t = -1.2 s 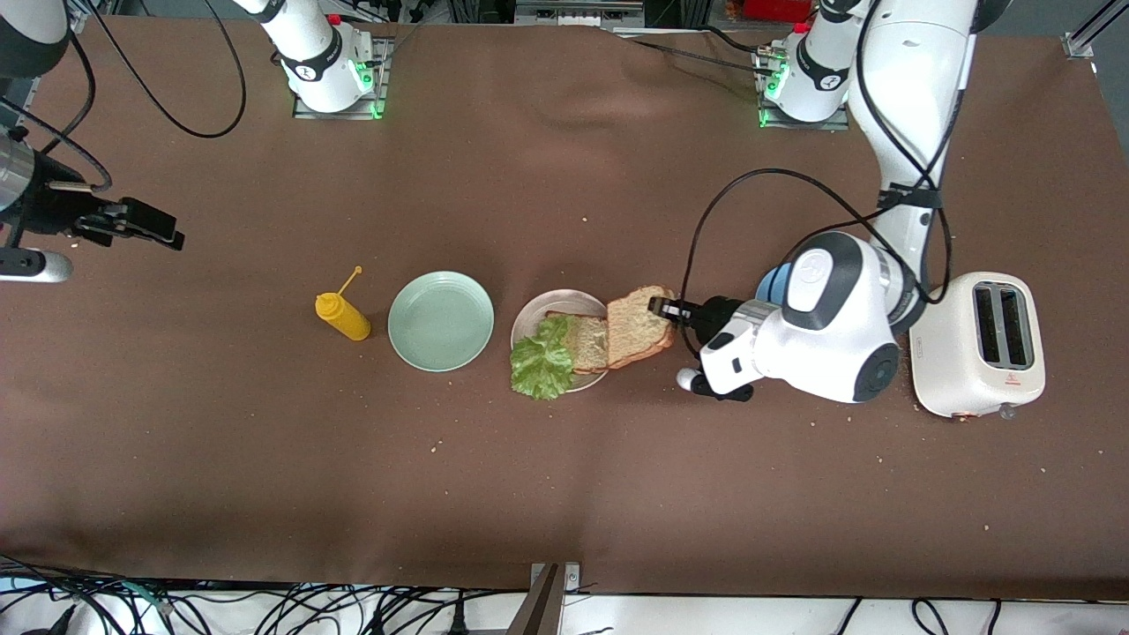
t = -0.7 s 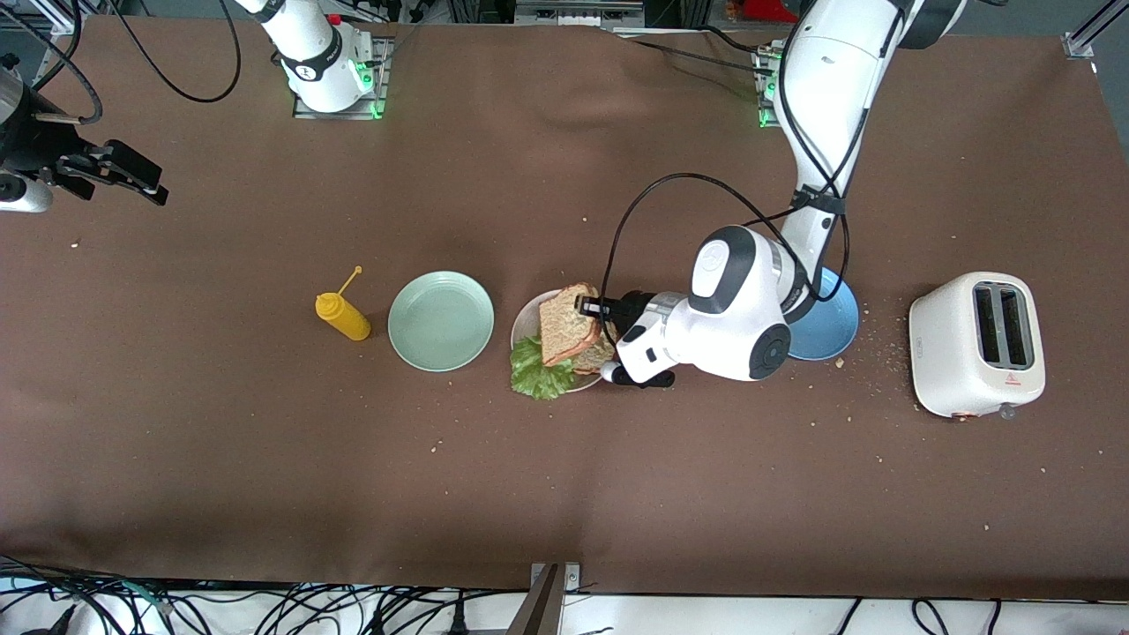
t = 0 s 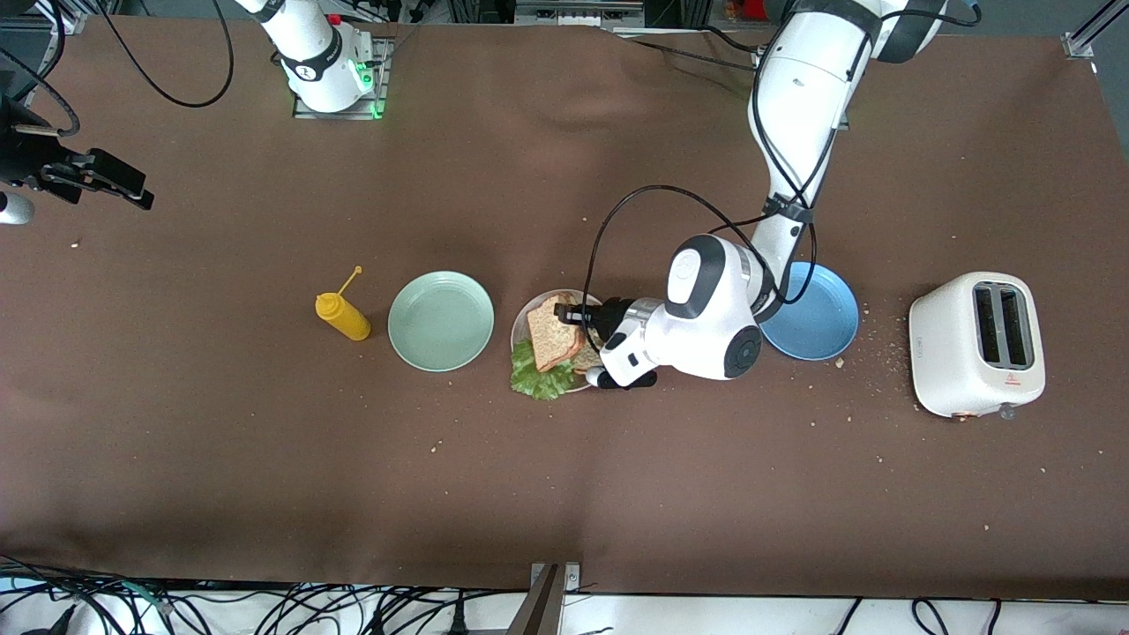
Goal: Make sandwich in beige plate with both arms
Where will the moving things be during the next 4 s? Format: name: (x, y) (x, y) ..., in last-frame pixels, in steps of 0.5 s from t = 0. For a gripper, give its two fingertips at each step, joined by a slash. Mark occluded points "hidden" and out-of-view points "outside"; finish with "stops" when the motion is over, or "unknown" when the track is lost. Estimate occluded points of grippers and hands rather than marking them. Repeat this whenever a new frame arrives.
robot's left gripper: (555, 307)/(565, 308) (569, 330)/(605, 328) (640, 371)/(681, 364) (771, 405)/(815, 393) (841, 402)/(887, 388) (898, 378)/(951, 365) (936, 282)/(999, 276) (953, 242)/(1022, 238) (970, 239)/(1041, 235)

